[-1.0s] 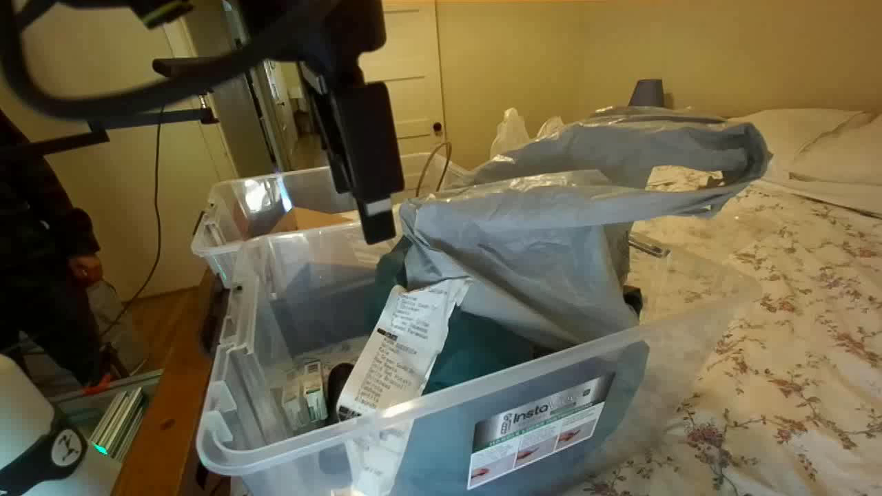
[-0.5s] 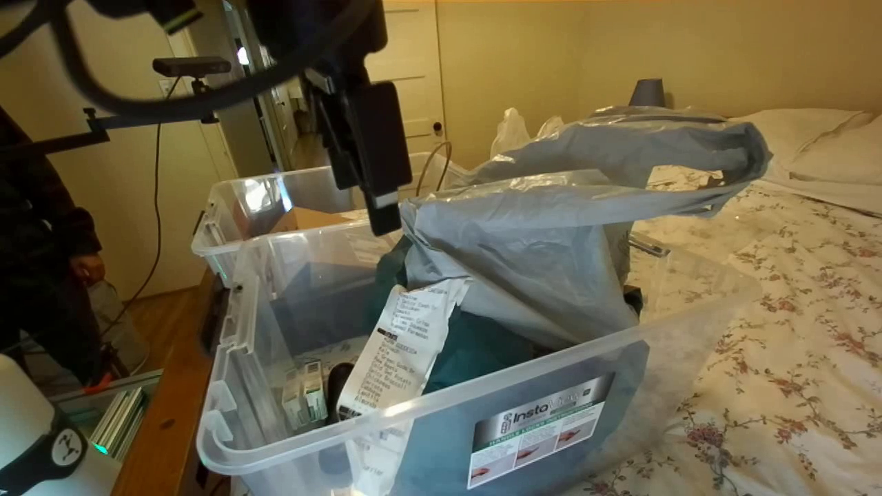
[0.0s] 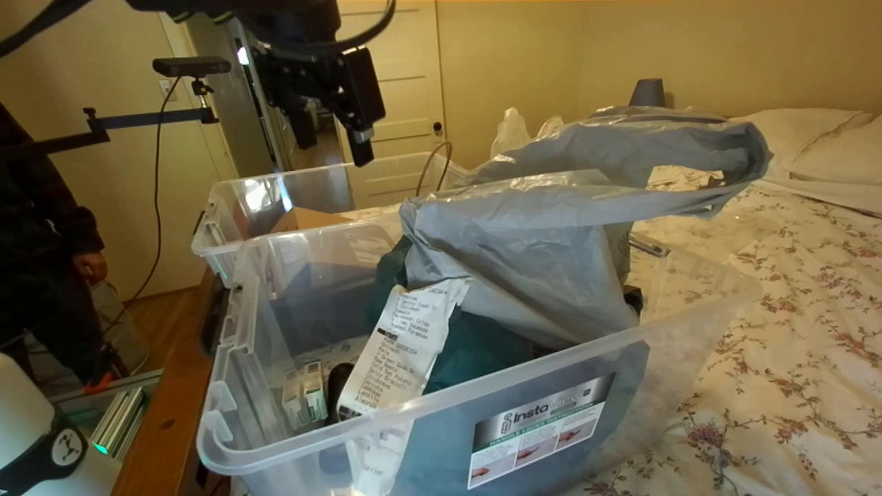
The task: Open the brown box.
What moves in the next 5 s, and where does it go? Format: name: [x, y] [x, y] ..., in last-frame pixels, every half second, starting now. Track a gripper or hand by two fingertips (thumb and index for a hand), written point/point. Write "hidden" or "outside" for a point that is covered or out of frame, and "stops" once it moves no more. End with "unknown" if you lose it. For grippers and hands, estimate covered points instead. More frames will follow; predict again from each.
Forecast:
gripper: [363, 165]/[312, 150] [333, 143]/[276, 141] [326, 138]/[266, 141] [286, 153]/[229, 161] [281, 162]/[227, 172] [285, 174]/[239, 189] [300, 200]/[258, 217] [306, 205]/[266, 222] [327, 220]/[291, 240] [346, 191]/[316, 217] [352, 161]/[327, 191]

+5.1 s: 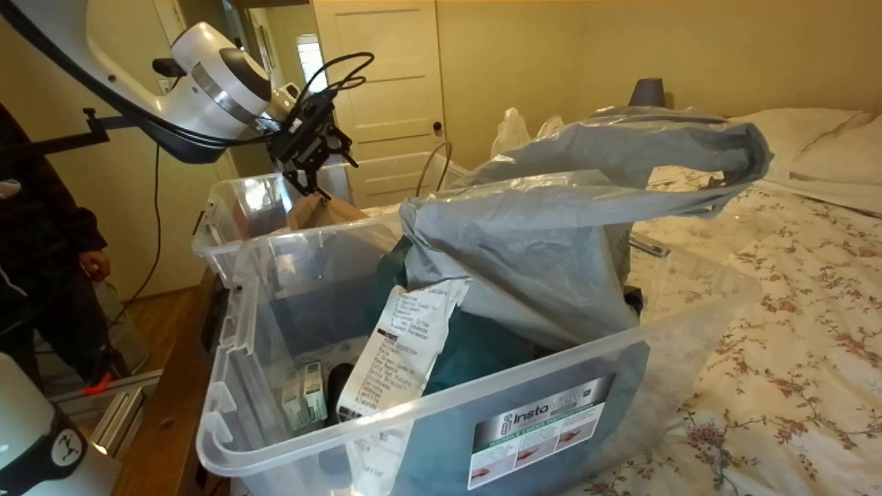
brown cardboard box: [329, 247] [329, 247] [329, 247] [329, 247] [329, 248] [331, 247] [338, 243] [347, 238] stops
human hand on the left: outside outside outside outside outside [34, 186]/[29, 201] [56, 192]/[52, 211] [48, 201]/[42, 223] [80, 215]/[74, 236] outside outside
gripper: [354, 167]/[329, 197] [361, 142]/[339, 173] [337, 184]/[306, 207] [319, 205]/[285, 224] [340, 190]/[312, 216] [351, 180]/[327, 208] [379, 159]/[363, 191] [406, 148]/[394, 181] [422, 154]/[409, 187] [423, 161]/[409, 193] [389, 156]/[369, 186]

